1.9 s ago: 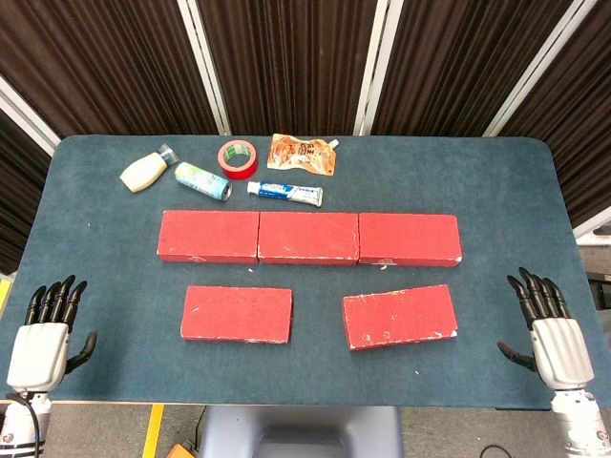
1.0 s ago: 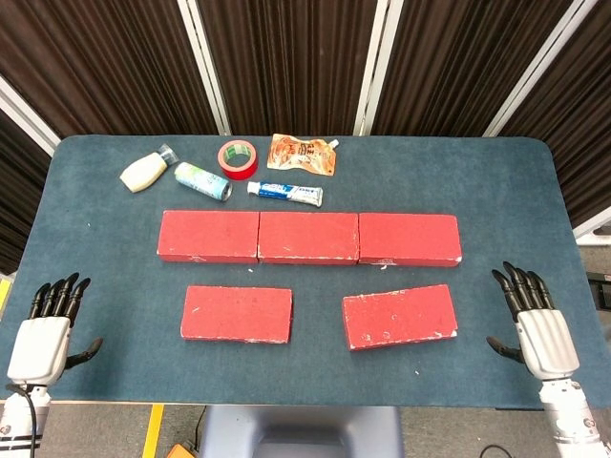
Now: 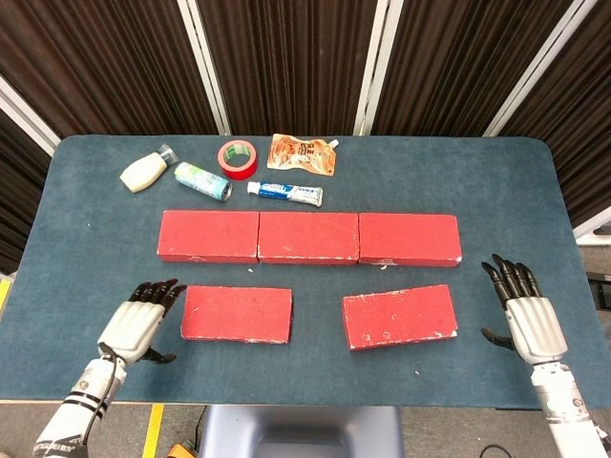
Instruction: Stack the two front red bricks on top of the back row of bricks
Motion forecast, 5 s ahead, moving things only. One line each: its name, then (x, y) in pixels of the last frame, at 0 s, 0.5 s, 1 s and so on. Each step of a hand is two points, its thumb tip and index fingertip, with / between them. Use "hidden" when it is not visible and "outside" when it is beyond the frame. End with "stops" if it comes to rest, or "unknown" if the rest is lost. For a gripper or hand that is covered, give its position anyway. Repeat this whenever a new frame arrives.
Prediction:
red brick: (237, 314) (237, 314) (237, 314) (237, 314) (237, 314) (237, 314) (236, 313) (235, 311) (232, 308) (224, 302) (212, 286)
left robot hand: (175, 357)/(185, 286) (197, 353)/(206, 283) (208, 363)/(217, 296) (228, 357)/(237, 291) (245, 351)/(256, 285) (248, 345)/(259, 282) (248, 343)/(258, 281) (246, 341)/(254, 279) (239, 338)/(248, 277) (230, 333)/(239, 271) (219, 319)/(226, 255)
right robot hand: (482, 330)/(482, 263) (484, 313)/(490, 245) (479, 311)/(481, 243) (473, 311)/(474, 245) (471, 312)/(471, 246) stops

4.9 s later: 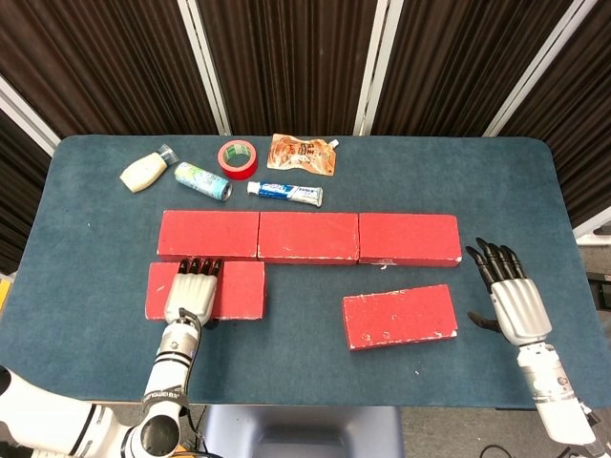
red brick: (205, 291) (238, 265) (248, 246) (253, 232) (251, 230) stops
left robot hand: (213, 324)/(220, 260) (245, 298)/(254, 235) (256, 276)/(263, 215) (262, 262)/(266, 202) (259, 259)/(263, 199) stops
right robot hand: (469, 313)/(467, 247) (475, 307)/(474, 240) (477, 305)/(477, 239) (478, 304)/(478, 237) (477, 302)/(476, 235) (475, 304)/(474, 237) stops

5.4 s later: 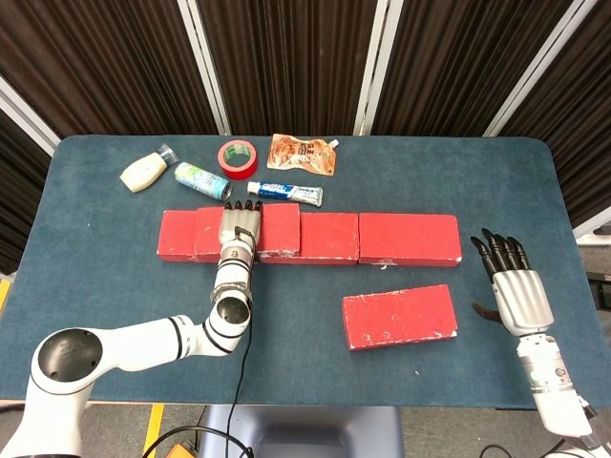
left robot hand: (256, 260)/(259, 202) (257, 260)/(260, 202) (259, 260)/(263, 202) (259, 260)/(263, 202) (260, 260)/(264, 202) (260, 261)/(264, 201) (263, 263)/(271, 201) (233, 275)/(238, 212) (192, 279)/(192, 220) (165, 271)/(159, 214) (156, 270)/(148, 214)
right robot hand: (474, 304)/(472, 238) (473, 304)/(471, 238) (473, 304)/(470, 238) (472, 304)/(469, 238) (472, 304)/(469, 238) (471, 303)/(468, 238) (470, 303)/(467, 238) (462, 303)/(457, 234) (441, 314)/(428, 243) (416, 344)/(394, 277) (411, 356)/(387, 291)

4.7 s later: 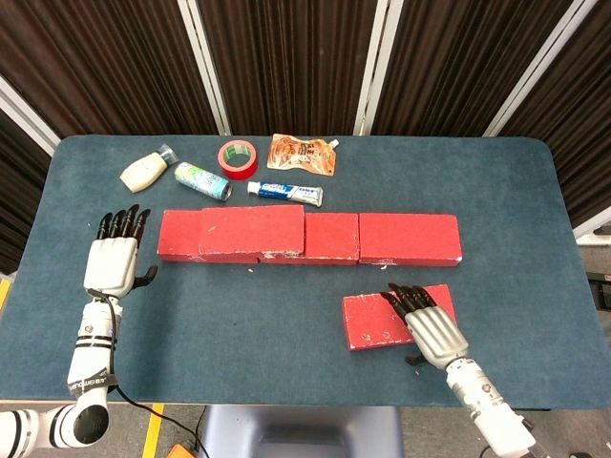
red brick with white chips: (399, 317) (399, 317) (399, 317) (399, 317) (399, 317) (400, 320) (404, 323) (426, 308) (449, 256) (439, 228) (410, 229)
left robot hand: (156, 267)/(148, 210) (156, 272)/(148, 216) (155, 275)/(147, 221) (153, 275)/(144, 222) (151, 274)/(141, 222) (150, 272)/(140, 219) (149, 251)/(136, 198) (136, 257)/(127, 205) stops
right robot hand: (407, 359)/(382, 294) (414, 353)/(390, 290) (416, 349)/(391, 287) (409, 347)/(381, 288) (404, 349)/(374, 290) (404, 350)/(374, 292) (407, 353)/(378, 290) (430, 342)/(403, 272) (447, 287)/(426, 219) (436, 256)/(417, 190) (407, 257)/(389, 193)

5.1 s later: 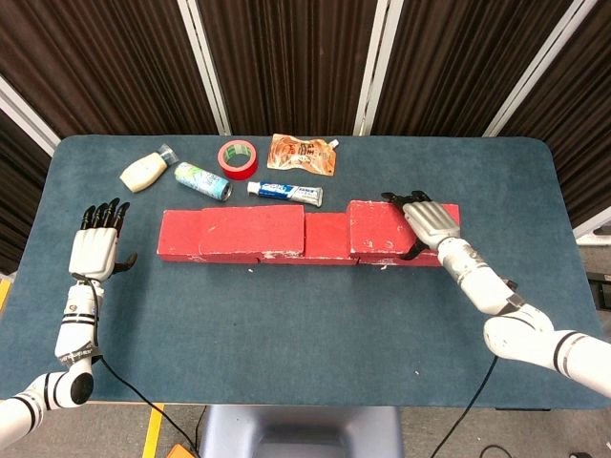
red brick with white chips: (404, 230) (382, 232) (373, 232) (369, 233) (364, 233) (357, 232) (351, 234) (351, 234) (351, 233) stops
right robot hand: (401, 258)/(383, 195) (380, 258)/(361, 198) (372, 257)/(351, 198) (367, 258)/(347, 198) (361, 258)/(343, 199) (356, 256)/(336, 199) (349, 257)/(330, 201) (349, 257)/(330, 201) (349, 256)/(330, 200) stops

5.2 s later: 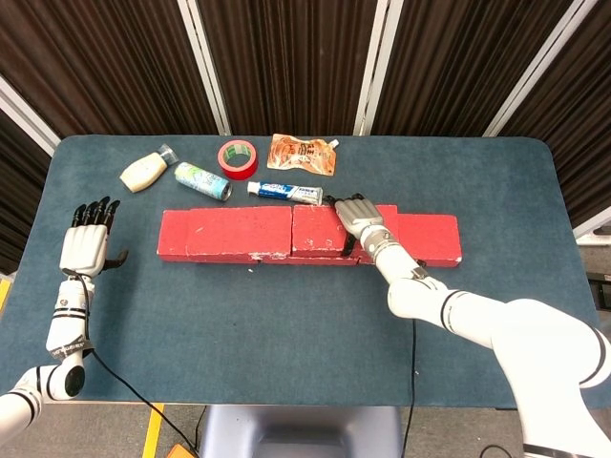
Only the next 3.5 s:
left robot hand: (127, 251)/(118, 201) (125, 253)/(117, 202) (122, 253)/(114, 203) (120, 253)/(112, 204) (119, 254)/(110, 204) (119, 255)/(109, 205) (124, 259)/(114, 209) (109, 266)/(96, 216)
right robot hand: (343, 255)/(325, 198) (343, 254)/(324, 198) (340, 254)/(321, 198) (336, 254)/(317, 198) (332, 254)/(313, 198) (339, 255)/(319, 198) (366, 262)/(346, 198) (464, 286)/(473, 216)

